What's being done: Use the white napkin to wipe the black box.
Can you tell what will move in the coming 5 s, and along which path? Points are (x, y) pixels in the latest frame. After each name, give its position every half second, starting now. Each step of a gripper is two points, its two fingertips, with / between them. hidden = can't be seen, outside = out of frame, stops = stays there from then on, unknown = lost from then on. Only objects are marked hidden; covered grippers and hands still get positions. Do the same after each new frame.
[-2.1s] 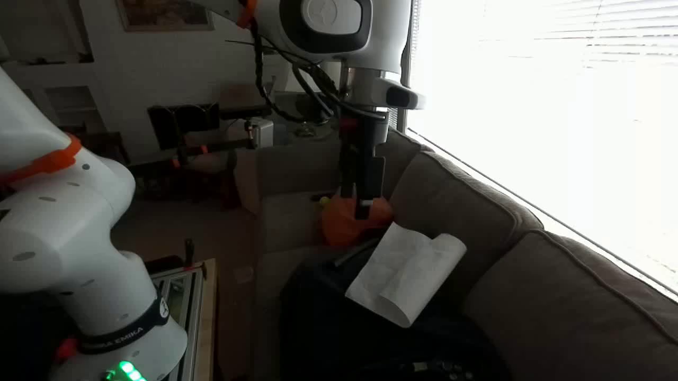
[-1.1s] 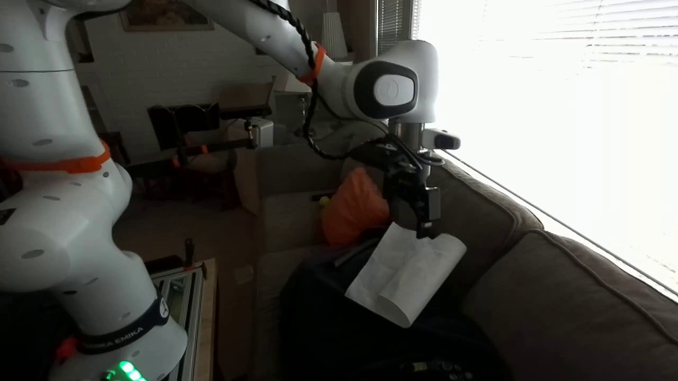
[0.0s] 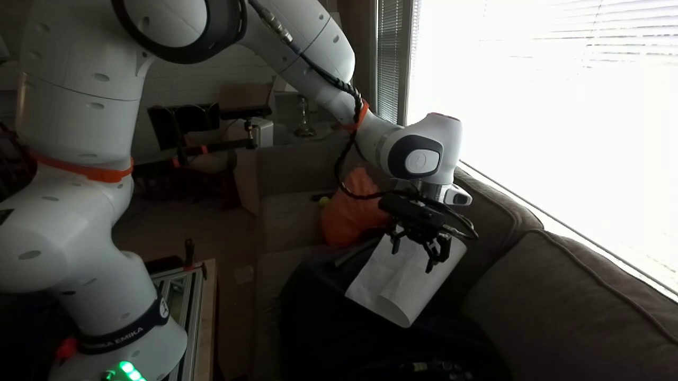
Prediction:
gripper: (428, 271)/(397, 254) (426, 262)/(398, 246) (426, 264)/(402, 249) (427, 268)/(412, 259) (423, 254)/(423, 254) (422, 261)/(413, 256) (428, 263)/(405, 251) (422, 273)/(404, 263) (414, 269)/(411, 267) (414, 258)/(413, 258) (411, 250)/(410, 250)

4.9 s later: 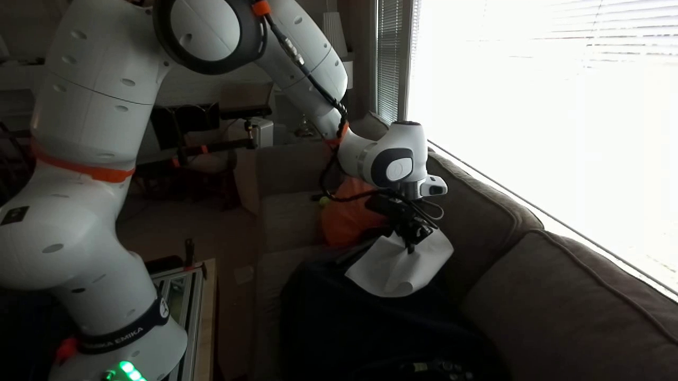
white napkin: (400, 262) (399, 258) (401, 256) (404, 251) (418, 260) (445, 290) (471, 325) (496, 358) (504, 362) (519, 378) hidden
gripper: (411, 252)/(410, 251) (410, 248)/(409, 247) (410, 242)/(409, 241) (413, 235)/(412, 234) (420, 235)/(420, 235) (461, 293)/(460, 292) (500, 368)/(499, 367) (497, 356)/(497, 355) (506, 364)/(506, 363) outside outside

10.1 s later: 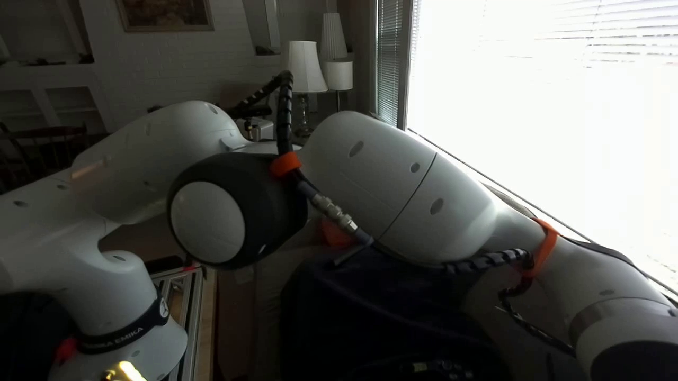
white napkin: hidden hidden hidden hidden hidden hidden (436, 379) hidden hidden (445, 379) (465, 378)

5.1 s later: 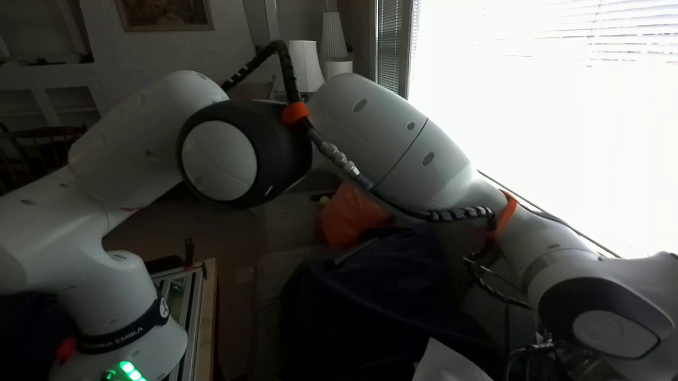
white napkin: (471, 378) (456, 332) (439, 293) (423, 294) (428, 287) (426, 280) (418, 273) (409, 267) (407, 264) (407, 277) (411, 287)
gripper: outside (501, 328)/(501, 327) (451, 285)/(451, 285) (431, 290)/(430, 289) (443, 288)/(434, 271) (451, 287)/(434, 256) (431, 267)/(413, 238) (410, 278)/(395, 250) (429, 269)/(412, 242) (425, 273)/(408, 245) (445, 274)/(425, 248)

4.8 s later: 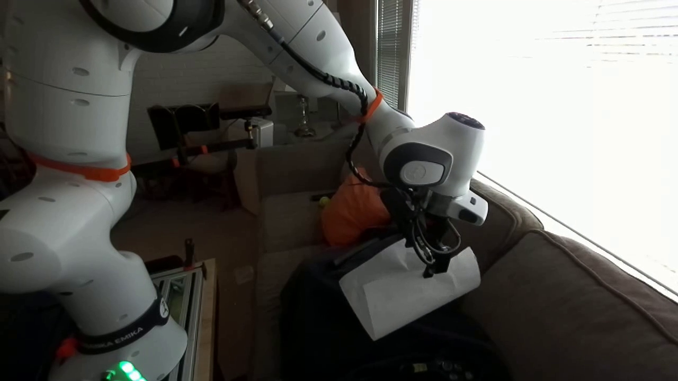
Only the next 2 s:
white napkin: (408, 286) (415, 289) (430, 300) (438, 306) (438, 306)
gripper: (427, 276)/(410, 248) (468, 279)/(443, 256) (504, 269)/(476, 252) (480, 277)/(457, 261) (434, 260)/(410, 246)

